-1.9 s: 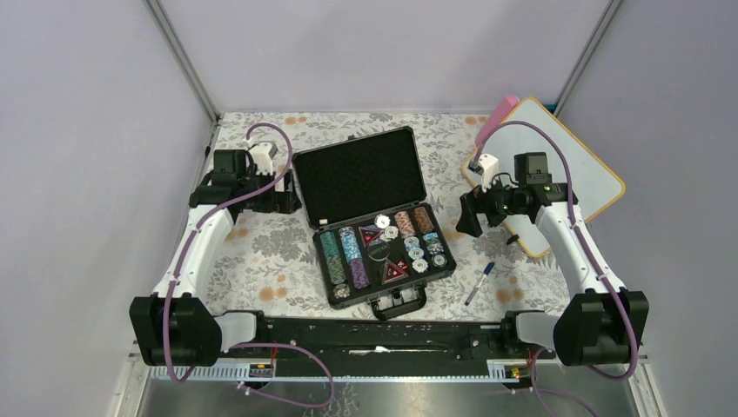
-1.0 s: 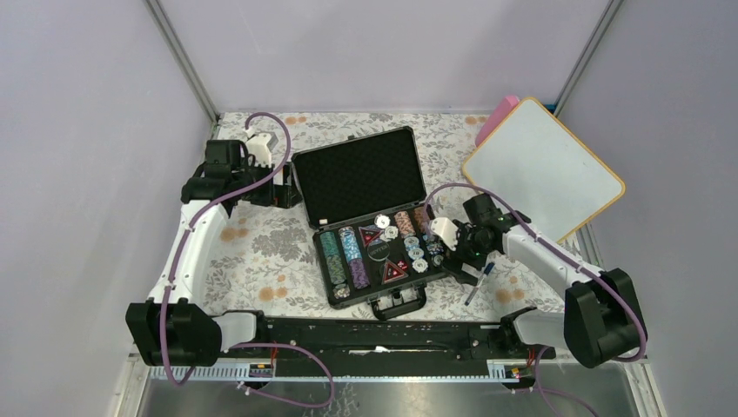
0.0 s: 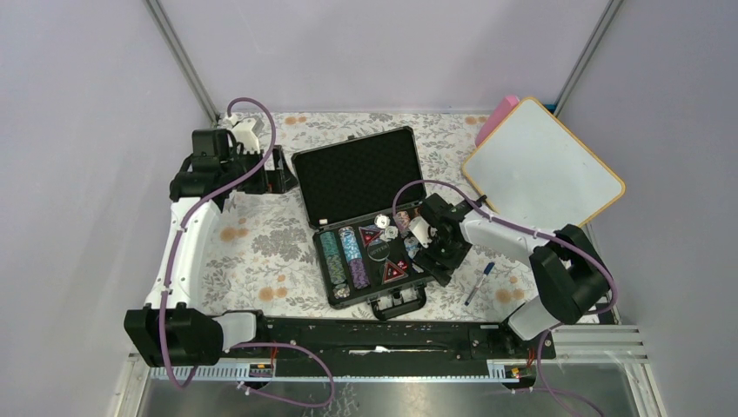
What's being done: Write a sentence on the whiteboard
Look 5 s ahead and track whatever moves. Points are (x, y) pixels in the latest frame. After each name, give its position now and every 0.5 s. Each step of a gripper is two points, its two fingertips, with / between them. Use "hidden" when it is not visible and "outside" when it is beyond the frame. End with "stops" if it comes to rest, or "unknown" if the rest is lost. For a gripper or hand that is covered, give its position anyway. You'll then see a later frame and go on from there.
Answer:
open black poker chip case: (372, 221) (342, 210) (297, 194) (278, 189) (278, 189) (272, 184) (257, 168) (253, 161) stops
robot's left gripper: (267, 181)/(297, 181) (266, 180)/(295, 181) (262, 194)/(291, 200) (240, 243)/(266, 260) (261, 286)/(261, 286) (262, 269)/(262, 269) (244, 245)/(244, 245) (233, 225)/(244, 229) (248, 205)/(267, 212) (256, 202)/(275, 209) (256, 202)/(275, 209)
robot's right gripper: (440, 285)/(454, 263) (403, 270)/(418, 250) (359, 248)/(375, 230) (344, 243)/(360, 225) (343, 243)/(359, 226) (335, 238)/(351, 223) (311, 213)/(328, 199) (318, 223)/(333, 208) (416, 199)/(434, 196) (455, 205)/(475, 213) (468, 194)/(483, 204)

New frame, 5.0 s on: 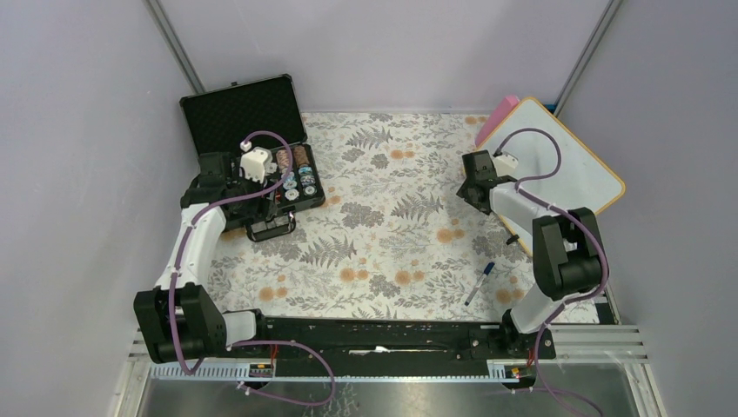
yellow-framed whiteboard: (543, 176) (543, 176) (543, 176) (544, 175) (544, 169) (542, 163) (494, 157) (426, 161) (383, 176) (366, 185) (366, 185)
robot's left gripper: (256, 202)/(275, 209) (256, 203)/(276, 209) (256, 202)/(276, 209) (253, 201)/(277, 210) (254, 200)/(278, 210) (254, 200)/(279, 210) (255, 202)/(282, 211) (253, 195)/(283, 202) (254, 188)/(283, 193) stops
robot's right gripper: (469, 195)/(484, 204) (472, 198)/(484, 206) (476, 197)/(486, 204) (477, 198)/(486, 203) (482, 197)/(486, 199) (481, 196)/(486, 198) (448, 202)/(453, 203) (404, 216)/(408, 215) (375, 240)/(379, 237) (375, 245)/(378, 242) (371, 259)/(389, 242)

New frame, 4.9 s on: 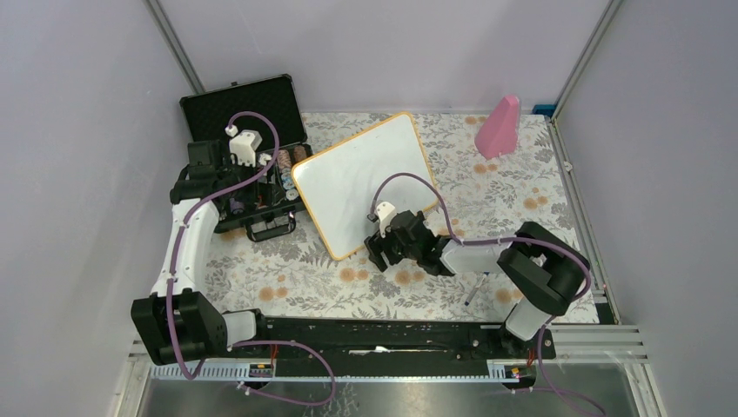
white marker pen: (479, 283) (479, 283) (479, 283) (478, 283) (475, 278) (469, 271) (451, 232) (429, 169) (413, 145) (403, 140) (397, 144)
blue marker cap: (489, 268) (489, 268) (489, 268) hidden hidden hidden hidden (435, 189) (412, 169) (401, 165) (391, 168)
robot's left gripper: (255, 188)/(284, 193) (248, 176)/(280, 180) (247, 159)/(279, 165) (256, 166)/(286, 172) (263, 170)/(292, 174) (267, 166)/(295, 171) (269, 157)/(298, 163) (326, 150)/(349, 162) (391, 166)/(402, 174) (405, 169)/(407, 173) (401, 181)/(402, 181)
robot's right gripper: (370, 257)/(387, 241) (375, 259)/(394, 237) (445, 223)/(466, 208) (484, 280)/(485, 253) (482, 289)/(476, 268) (473, 273)/(472, 269) (453, 244)/(454, 242) (426, 158)/(427, 158) (411, 144)/(411, 144) (400, 142)/(400, 142) (399, 152)/(400, 154)

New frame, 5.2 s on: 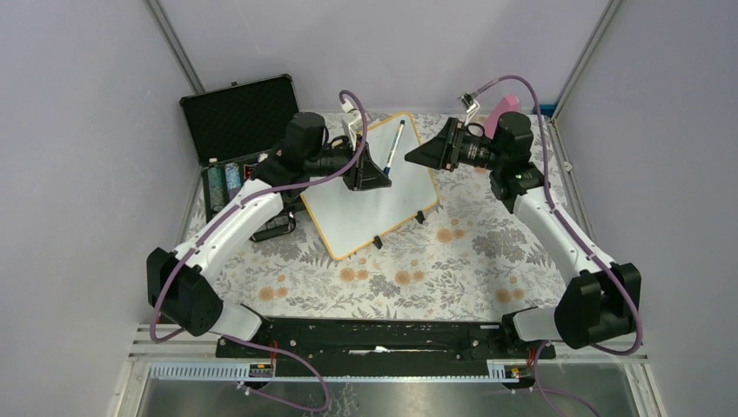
white marker pen: (394, 147) (390, 169) (394, 189) (397, 197) stops
blue marker cap: (386, 170) (376, 186) hidden hidden hidden (377, 211) (377, 210) (377, 208) (378, 207) (373, 198) (368, 203)
robot's left gripper: (390, 180)/(391, 181) (376, 195)/(377, 197) (380, 213)/(381, 216) (378, 219)/(379, 222) (375, 221)/(376, 224) (373, 216)/(374, 219) (372, 210)/(373, 213) (375, 213)/(376, 216) (379, 215)/(380, 218) (370, 201)/(372, 204) (362, 210)/(362, 213)
robot's right gripper: (405, 156)/(411, 157) (399, 184)/(406, 180) (389, 198)/(393, 196) (387, 204)/(390, 202) (388, 205)/(389, 205) (388, 203)/(388, 202) (387, 201)/(388, 200) (387, 198)/(388, 198) (388, 196)/(388, 196) (386, 204)/(391, 201) (386, 204)/(391, 200)

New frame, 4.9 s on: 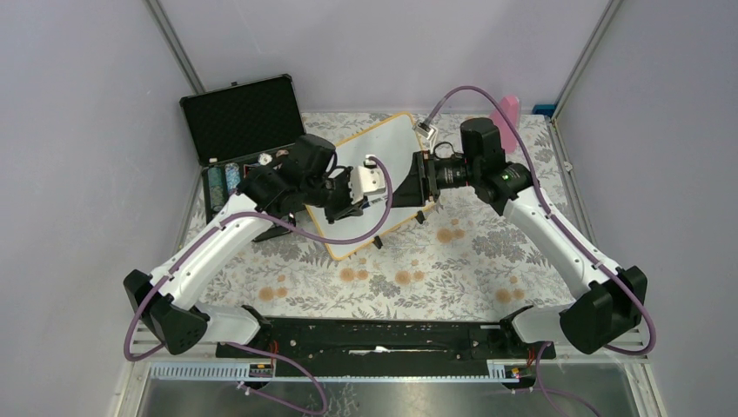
robot's left gripper: (362, 208)/(363, 212) (365, 212)/(366, 216) (367, 215)/(367, 218) (367, 216)/(367, 219) (367, 217)/(368, 222) (370, 211)/(373, 222) (372, 217)/(373, 220) (372, 220)/(372, 223) (372, 220)/(372, 223) (371, 222)/(372, 225) (377, 211)/(378, 214)
robot's right gripper: (386, 204)/(392, 200) (382, 211)/(387, 208) (383, 211)/(385, 210) (384, 210)/(385, 210) (383, 210)/(385, 210) (381, 210)/(382, 209) (379, 209)/(383, 207) (379, 210)/(382, 208) (379, 213)/(382, 211) (381, 213)/(381, 212) (390, 201)/(391, 201)

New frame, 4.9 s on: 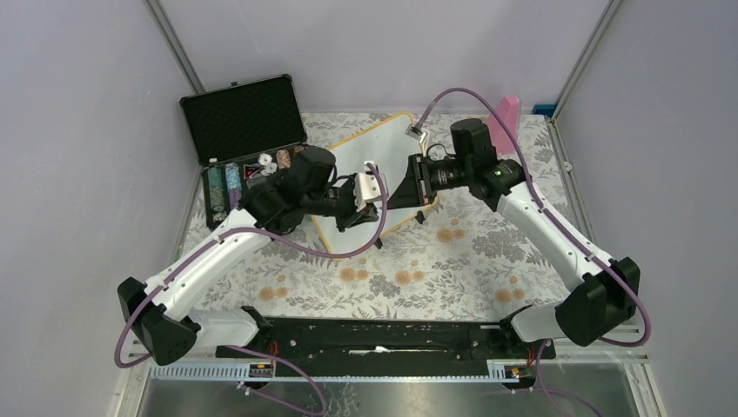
white marker pen: (400, 204) (413, 174) (422, 172) (464, 157) (475, 158) (471, 161) (459, 164) (436, 171) (412, 178) (400, 183) (392, 186)
robot's left gripper: (376, 214)/(376, 217) (343, 240)/(344, 243) (337, 261)/(338, 264) (392, 271)/(392, 274) (404, 266)/(405, 272) (404, 260)/(406, 276) (406, 226)/(412, 253) (302, 174)/(325, 188) (304, 188)/(323, 196) (275, 184)/(295, 188) (274, 187)/(291, 190)
robot's right gripper: (388, 204)/(388, 204) (413, 173)/(413, 173) (423, 170)/(423, 170) (464, 152)/(465, 152) (469, 158)/(470, 159) (467, 160)/(468, 161) (461, 160)/(462, 160) (421, 169)/(422, 169) (404, 178)/(404, 177) (400, 184)/(400, 183) (390, 187)/(390, 186)

